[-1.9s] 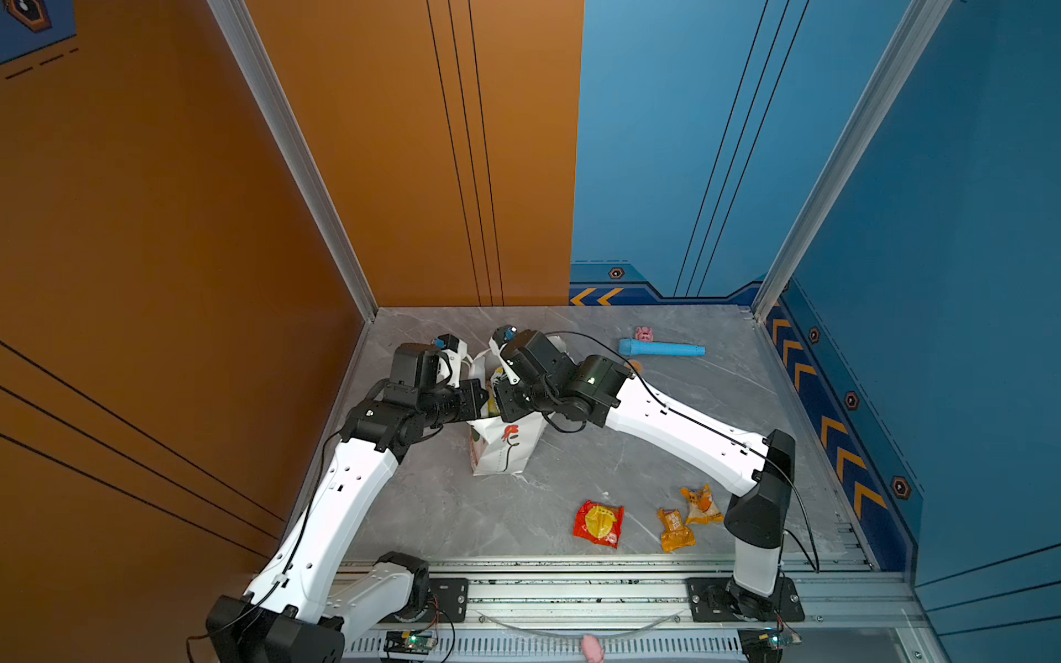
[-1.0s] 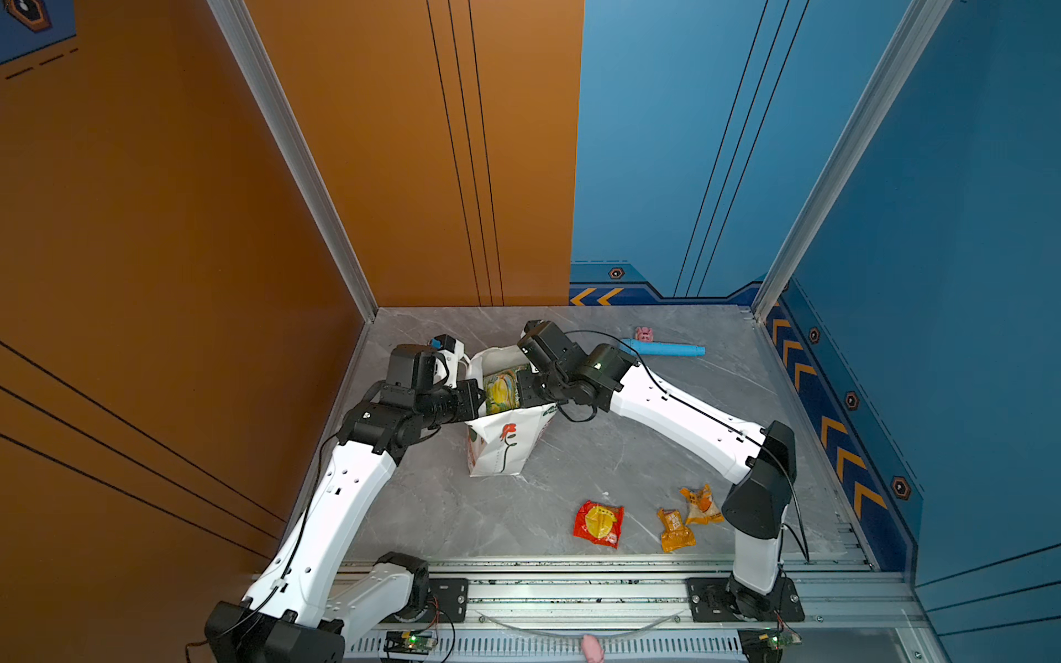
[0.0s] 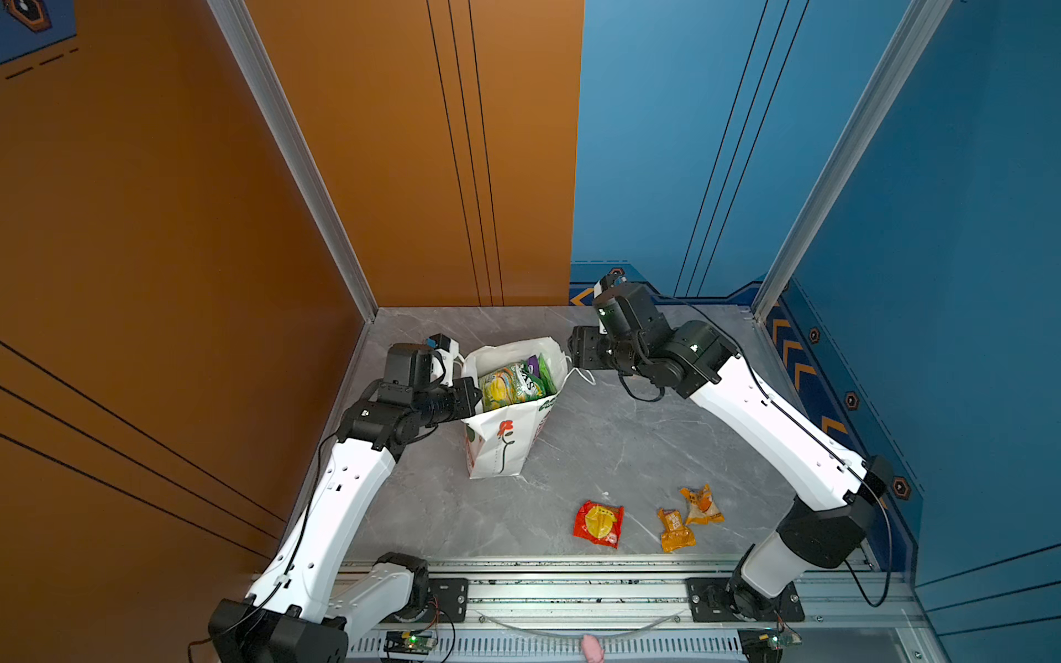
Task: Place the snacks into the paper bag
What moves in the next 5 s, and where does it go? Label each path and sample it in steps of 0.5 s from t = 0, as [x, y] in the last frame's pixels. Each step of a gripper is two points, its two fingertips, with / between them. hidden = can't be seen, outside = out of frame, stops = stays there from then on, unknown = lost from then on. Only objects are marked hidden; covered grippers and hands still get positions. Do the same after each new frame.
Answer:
white paper bag with red flower: [512, 406] [513, 404] [536, 396] [544, 399] stops
robot's left gripper: [480, 394]/[481, 393] [484, 393]/[484, 393] [508, 391]/[508, 391] [516, 390]/[517, 390] [513, 396]/[514, 396] [525, 386]/[525, 386] [518, 389]/[518, 389] [511, 388]/[511, 388] stops
robot's right gripper: [568, 344]/[600, 345] [551, 380]/[567, 379] [568, 370]/[569, 370] [571, 376]/[572, 376] [589, 379]/[590, 379] [587, 375]/[596, 376] [629, 364]/[659, 369] [673, 435]/[708, 447] [678, 486]/[710, 502] [677, 494]/[697, 503] [682, 501]/[690, 504]

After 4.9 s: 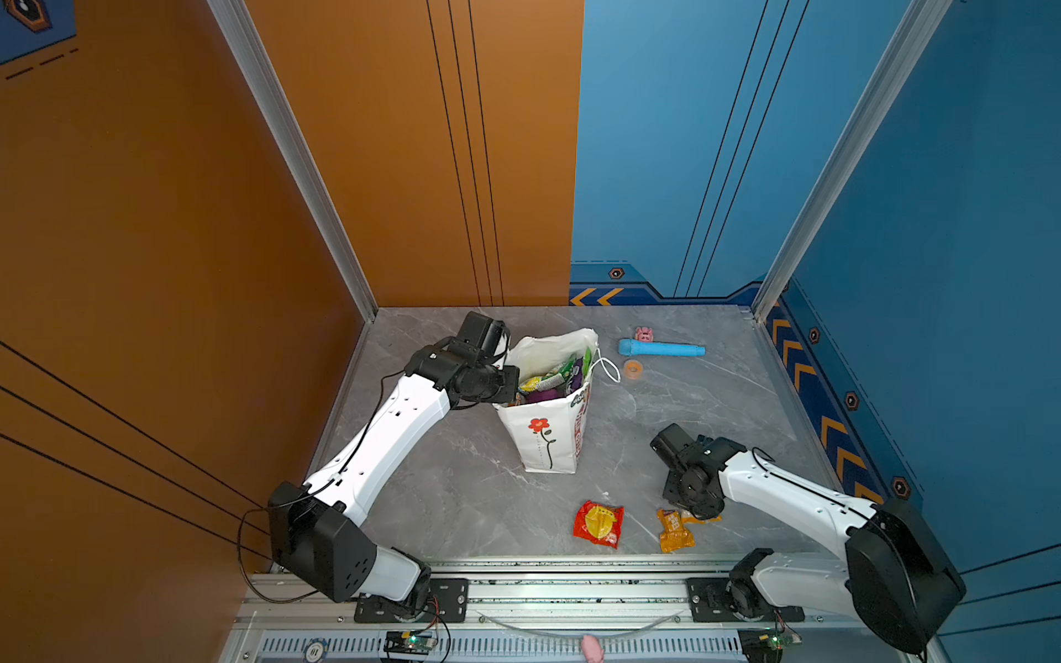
orange snack packet: [701, 509] [695, 501] [680, 431] [648, 361] [564, 334] [543, 356] [537, 380] [533, 395] stops
robot's right gripper: [680, 500]/[691, 505] [687, 492]/[689, 493] [683, 432]/[685, 433] [652, 344]/[654, 345] [551, 338]/[553, 337] [536, 357]/[538, 357] [535, 367]/[540, 366] [531, 369]/[546, 367] [603, 407]/[623, 404] [623, 499]/[652, 504] [599, 521]/[628, 529]

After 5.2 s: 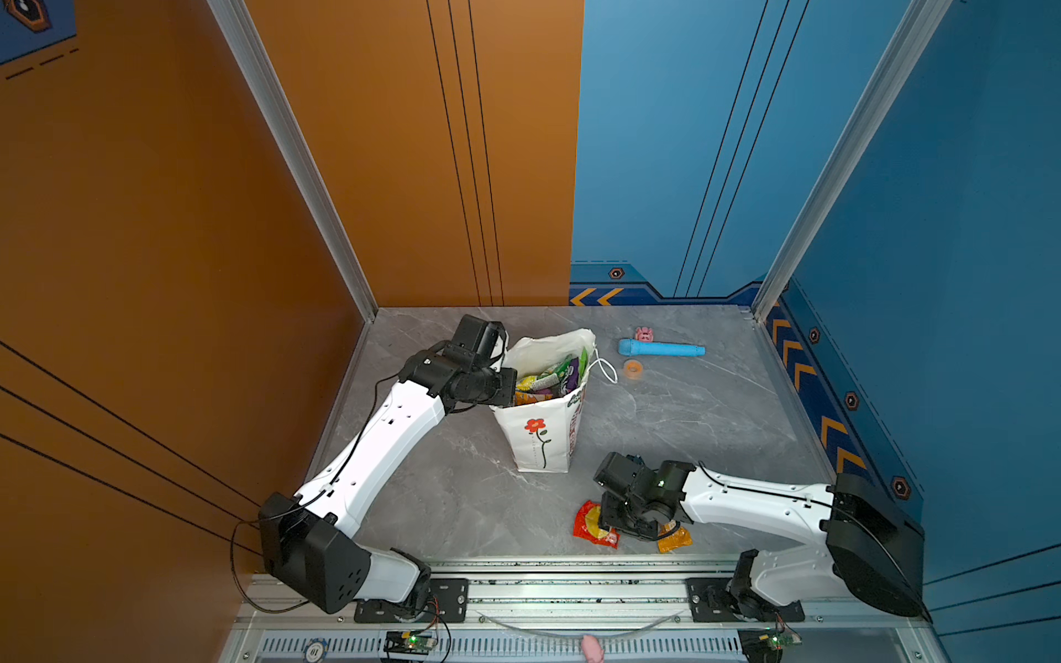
red snack packet: [599, 524] [610, 512] [614, 471] [583, 410] [553, 349] [542, 366] [545, 388] stops
robot's right gripper: [600, 524]/[625, 531] [609, 518]/[612, 519] [637, 471]/[639, 472] [646, 358]/[648, 359] [566, 338]/[568, 338] [552, 366]/[556, 365] [548, 367]/[562, 364] [599, 376]/[618, 373] [667, 472]/[689, 474] [660, 505]/[687, 510] [651, 515]/[676, 519]

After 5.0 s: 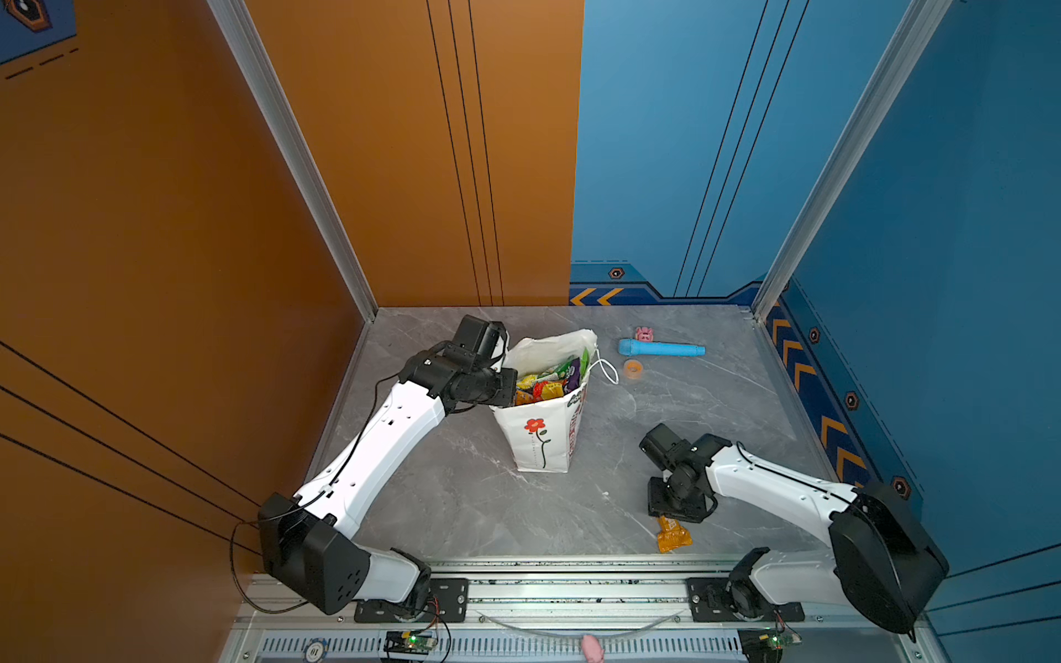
orange snack packet: [671, 530] [661, 493] [650, 456] [634, 418] [596, 380] [556, 366] [548, 382] [545, 383] stops
robot's right gripper: [652, 514]/[678, 518] [653, 518]/[668, 520] [648, 498]/[663, 501] [633, 384]/[647, 389] [612, 336]/[625, 340] [545, 342]/[559, 344] [540, 355]/[555, 356] [537, 356]/[557, 356] [537, 350]/[562, 350] [567, 345]/[599, 343] [573, 364]/[599, 361]

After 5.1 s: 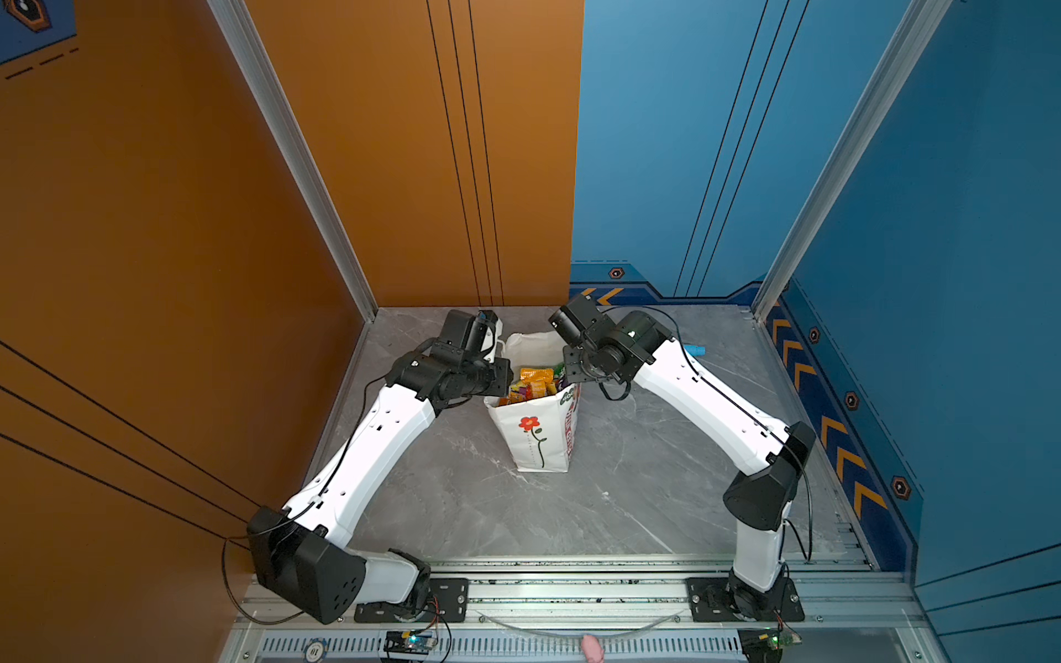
white paper bag with red flower: [537, 401] [535, 401] [539, 401] [556, 406] [573, 410] stops
orange snack packet: [524, 396] [521, 394] [522, 398] hidden hidden [550, 413] stops
orange snack packet: [537, 381] [537, 381] [535, 385] [554, 391] [572, 397] stops
robot's left gripper: [498, 376]/[512, 377] [484, 357]/[507, 355] [514, 369]/[515, 369] [533, 366]/[534, 366] [559, 374]/[560, 373] [540, 363]/[558, 355] [489, 352]/[533, 345] [386, 400]/[435, 384] [388, 424]/[433, 413] [410, 416]/[452, 413] [411, 395]/[450, 392]
robot's right gripper: [574, 366]/[597, 363] [576, 370]/[581, 369] [574, 374]/[575, 374] [592, 365]/[593, 365] [608, 378]/[609, 378] [597, 371]/[617, 371] [628, 362]/[664, 362] [706, 381]/[759, 392] [706, 401]/[758, 408] [700, 417]/[748, 422] [686, 403]/[730, 405]

